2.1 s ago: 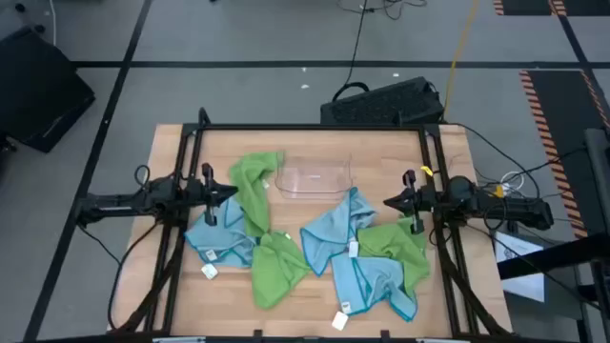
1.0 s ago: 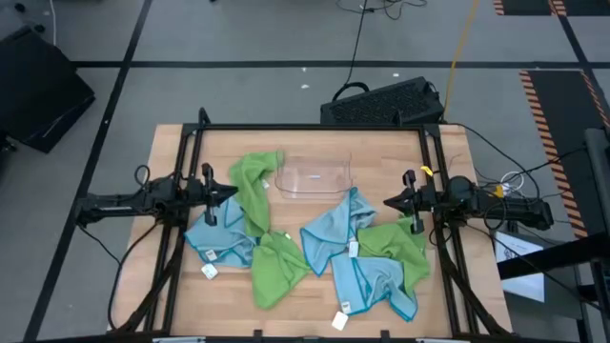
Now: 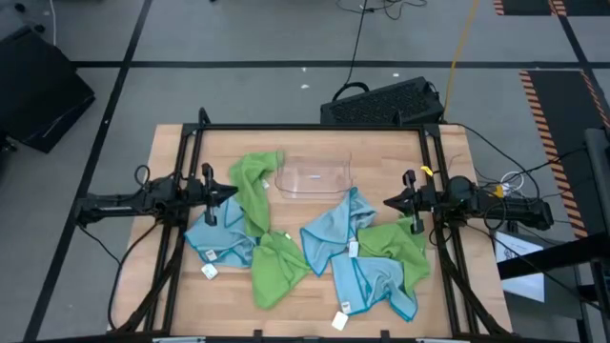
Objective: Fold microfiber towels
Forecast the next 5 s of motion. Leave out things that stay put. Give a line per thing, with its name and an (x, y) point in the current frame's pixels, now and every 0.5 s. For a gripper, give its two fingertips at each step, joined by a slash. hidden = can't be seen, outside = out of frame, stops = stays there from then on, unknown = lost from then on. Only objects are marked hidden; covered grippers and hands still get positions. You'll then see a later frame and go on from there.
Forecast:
robot's right gripper: (381, 205)/(381, 205) (381, 205)/(381, 205) (381, 205)/(381, 205) (382, 201)/(382, 201) (379, 201)/(379, 201) (361, 216)/(361, 216) (353, 234)/(352, 228) (346, 248)/(343, 237) (343, 246)/(341, 235) (341, 237)/(340, 236) (334, 222)/(334, 222)

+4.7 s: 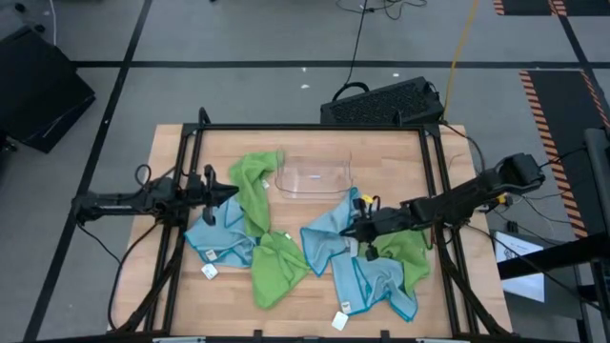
robot's left gripper: (241, 190)/(241, 192) (259, 193)/(260, 202) (309, 204)/(311, 225) (341, 229)/(340, 249) (346, 232)/(345, 250) (343, 233)/(343, 244) (341, 226)/(342, 244) (342, 232)/(342, 233) (334, 238)/(334, 239) stops
robot's right gripper: (339, 234)/(339, 233) (333, 212)/(333, 212) (332, 222)/(332, 222) (338, 231)/(338, 230) (341, 234)/(341, 234) (341, 235)/(341, 235) (341, 234)/(341, 234) (342, 236)/(342, 235) (348, 244)/(350, 232) (347, 246)/(348, 236) (346, 237)/(348, 228)

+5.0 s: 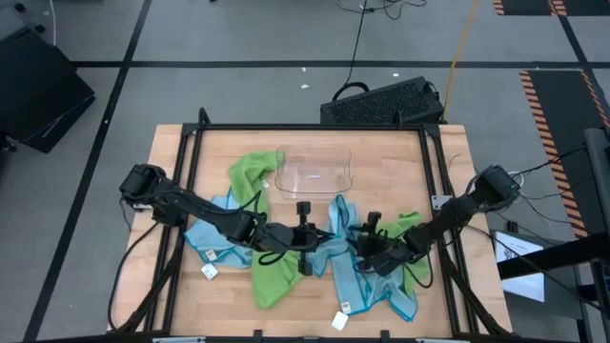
blue microfiber towel: (334, 236) (334, 237) (334, 240) (335, 241) (335, 241) (335, 241) (335, 241) (334, 244) (337, 263) (325, 263) (315, 256)
robot's left gripper: (335, 235)/(335, 236) (335, 235)/(335, 236) (334, 236)/(334, 236) (333, 236)/(333, 237) (333, 236)/(333, 236) (333, 236)/(333, 237) (333, 235)/(333, 237) (333, 238)/(333, 239) (316, 268)/(316, 268) (275, 256)/(275, 257) (261, 221)/(262, 222)
robot's right gripper: (346, 237)/(348, 228) (348, 230)/(348, 229) (348, 240)/(348, 238) (347, 241)/(348, 238) (347, 242)/(348, 237) (348, 244)/(348, 239) (350, 242)/(352, 234) (351, 238)/(351, 237) (360, 242)/(360, 242) (381, 251)/(381, 250) (384, 231)/(384, 231)

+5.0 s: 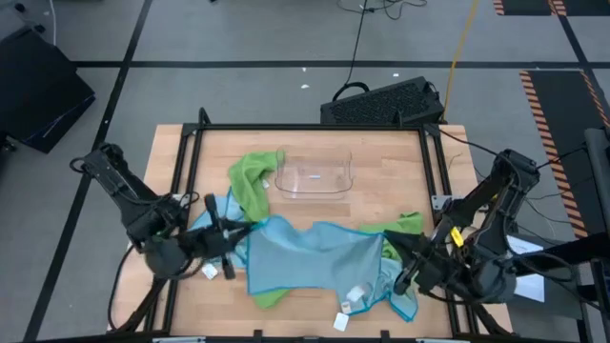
blue microfiber towel: (315, 256) (315, 238) (313, 230) (311, 229) (309, 229) (307, 229) (306, 232) (306, 235) (305, 228) stops
robot's left gripper: (261, 221)/(262, 222) (267, 209)/(267, 209) (264, 194)/(264, 195) (264, 183)/(264, 184) (262, 186)/(262, 186) (266, 216)/(266, 217) (264, 224)/(264, 226) (266, 233)/(266, 233) (267, 201)/(267, 201) (261, 193)/(261, 194) (263, 201)/(263, 201)
robot's right gripper: (384, 231)/(384, 231) (368, 207)/(368, 206) (365, 186)/(365, 186) (358, 176)/(358, 176) (354, 177)/(354, 177) (356, 206)/(356, 206) (358, 218)/(358, 217) (361, 224)/(361, 224) (357, 188)/(357, 188) (357, 188)/(357, 187) (359, 175)/(359, 175)

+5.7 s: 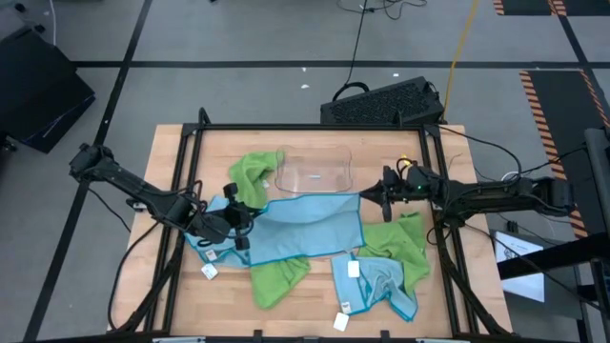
robot's left gripper: (264, 211)/(264, 212) (264, 214)/(264, 215) (264, 218)/(265, 220) (266, 223)/(267, 225) (268, 222)/(268, 224) (260, 201)/(267, 212) (262, 199)/(264, 212) (260, 201)/(261, 214) (258, 207)/(258, 212) (258, 221)/(258, 222) (259, 233)/(259, 234)
robot's right gripper: (358, 194)/(358, 194) (359, 201)/(359, 201) (360, 211)/(360, 210) (361, 220)/(361, 220) (362, 221)/(362, 221) (362, 221)/(362, 221) (362, 221)/(362, 221) (362, 221)/(362, 221) (362, 221)/(362, 221) (362, 223)/(362, 223) (363, 229)/(363, 229)

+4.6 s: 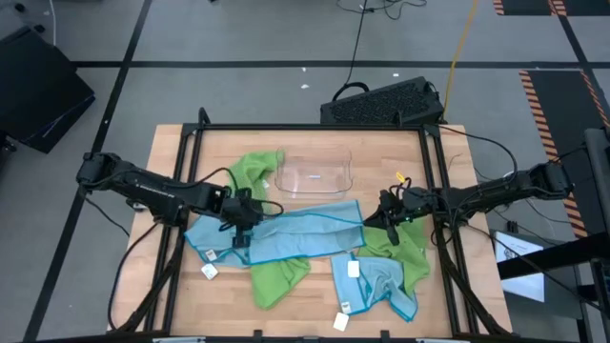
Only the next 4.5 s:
robot's left gripper: (258, 225)/(258, 225) (259, 235)/(259, 235) (259, 242)/(259, 242) (260, 241)/(260, 243) (260, 239)/(260, 244) (255, 228)/(257, 232) (256, 242)/(257, 246) (264, 254)/(264, 259) (256, 228)/(258, 232) (255, 234)/(257, 238)
robot's right gripper: (362, 224)/(362, 224) (363, 230)/(363, 230) (364, 232)/(364, 232) (365, 235)/(365, 233) (367, 240)/(365, 234) (367, 243)/(366, 237) (369, 247)/(368, 241) (367, 254)/(365, 249) (369, 267)/(367, 261) (371, 269)/(368, 263)

